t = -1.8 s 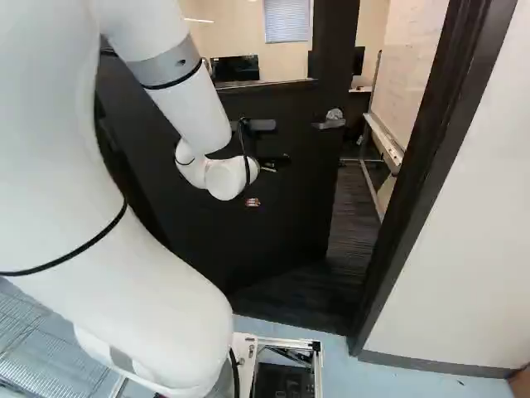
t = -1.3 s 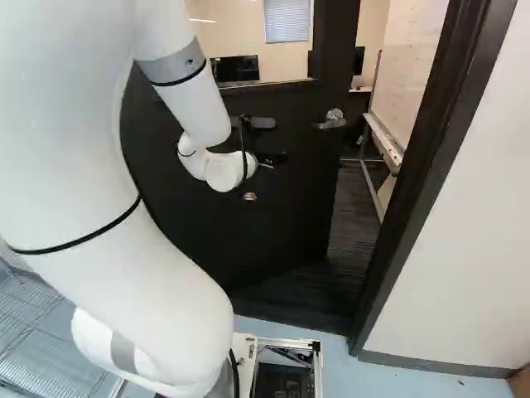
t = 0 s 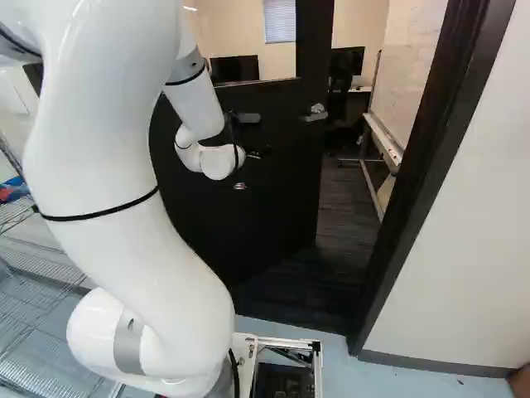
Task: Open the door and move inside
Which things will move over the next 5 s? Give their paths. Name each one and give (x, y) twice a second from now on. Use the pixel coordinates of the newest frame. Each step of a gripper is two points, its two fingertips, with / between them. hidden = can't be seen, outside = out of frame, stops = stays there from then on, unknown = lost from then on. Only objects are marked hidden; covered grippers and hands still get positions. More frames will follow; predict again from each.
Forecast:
dark door with glass window: (227, 141) (222, 139) (216, 137) (210, 135) (204, 133) (198, 131) (192, 130) (185, 130) (179, 129) (174, 129) (169, 129)
black robot gripper: (222, 146)/(268, 148) (217, 144)/(262, 146) (211, 143)/(256, 145) (205, 142)/(249, 143) (200, 141)/(243, 141) (195, 139)/(237, 140) (176, 136)/(216, 137) stops

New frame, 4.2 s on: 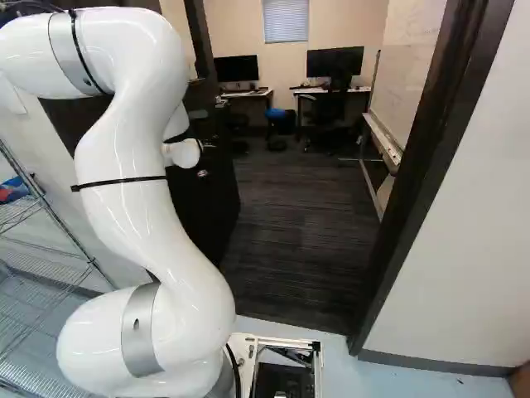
black robot gripper: (176, 136)/(216, 137) (177, 136)/(217, 136) (179, 135)/(219, 136) (189, 137)/(230, 138) (198, 139)/(241, 140) (207, 142)/(250, 142) (214, 143)/(258, 143) (222, 147)/(269, 146) (228, 150)/(277, 149) (224, 153)/(274, 152) (219, 156)/(272, 156)

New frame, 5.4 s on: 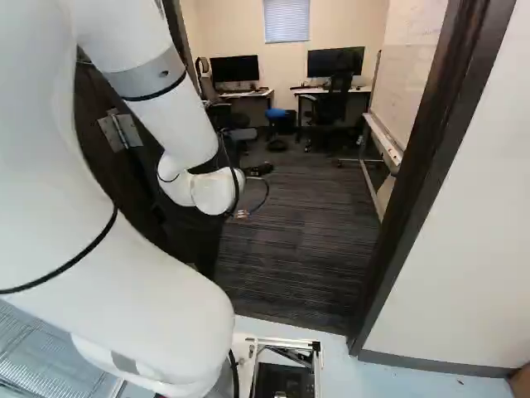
dark door with glass window: (167, 129) (167, 129) (167, 129) (167, 129) (161, 134) (146, 144) (130, 155) (115, 166) (100, 176) (84, 187) (72, 197)
black robot gripper: (213, 164)/(269, 164) (205, 177)/(266, 177) (202, 180)/(266, 181) (200, 184)/(265, 185) stops

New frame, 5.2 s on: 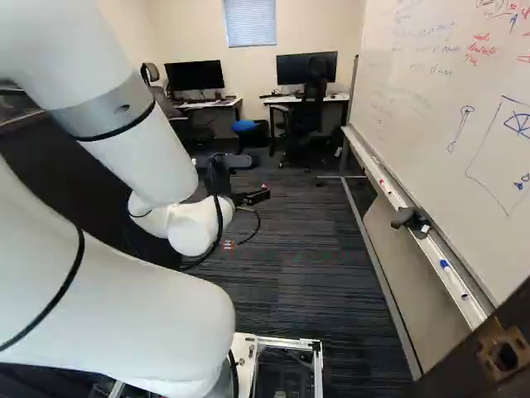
dark door with glass window: (68, 201) (60, 207) (51, 214) (34, 226) (17, 248) (18, 287) (20, 325) (21, 354) (21, 368) (18, 378) (13, 384)

